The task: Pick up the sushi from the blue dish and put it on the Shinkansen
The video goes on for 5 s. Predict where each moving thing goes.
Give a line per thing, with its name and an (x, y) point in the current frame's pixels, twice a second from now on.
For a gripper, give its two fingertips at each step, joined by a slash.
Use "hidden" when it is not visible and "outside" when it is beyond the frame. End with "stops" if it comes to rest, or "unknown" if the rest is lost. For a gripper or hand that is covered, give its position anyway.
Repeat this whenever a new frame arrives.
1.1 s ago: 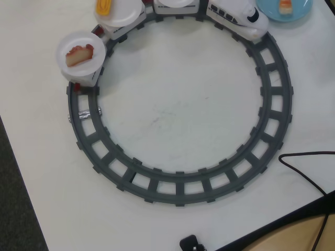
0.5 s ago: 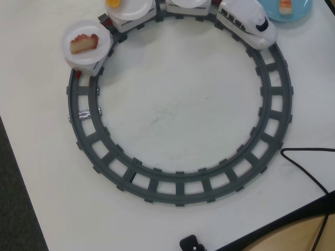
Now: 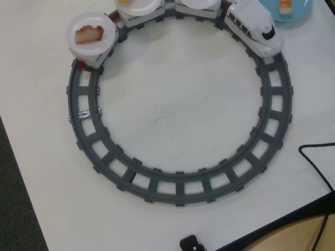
orange shrimp sushi: (285, 4) (285, 4) (285, 4) (285, 4) hidden hidden hidden (333, 24) (319, 47) (306, 47) (291, 52)
white toy Shinkansen train with plates: (170, 19) (180, 19) (189, 20) (198, 20) (207, 22) (218, 25) (226, 29) (234, 33) (241, 39) (246, 45) (251, 53)
red and beige octopus sushi: (89, 35) (95, 25) (102, 18) (109, 10) (118, 4) (128, 1) (139, 0) hidden hidden hidden hidden
robot gripper: outside outside outside (280, 12)/(280, 1) (280, 9)/(281, 1) (289, 3)/(291, 0) (305, 2)/(306, 0) (326, 34)/(330, 25) (312, 56)/(316, 47) (300, 56)/(304, 47) (286, 58)/(290, 49)

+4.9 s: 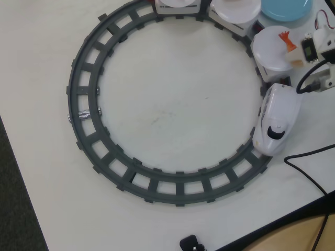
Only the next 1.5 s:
orange shrimp sushi: (292, 50) (291, 60) (290, 70) (289, 78)
white toy Shinkansen train with plates: (250, 51) (253, 59) (256, 67) (259, 73)

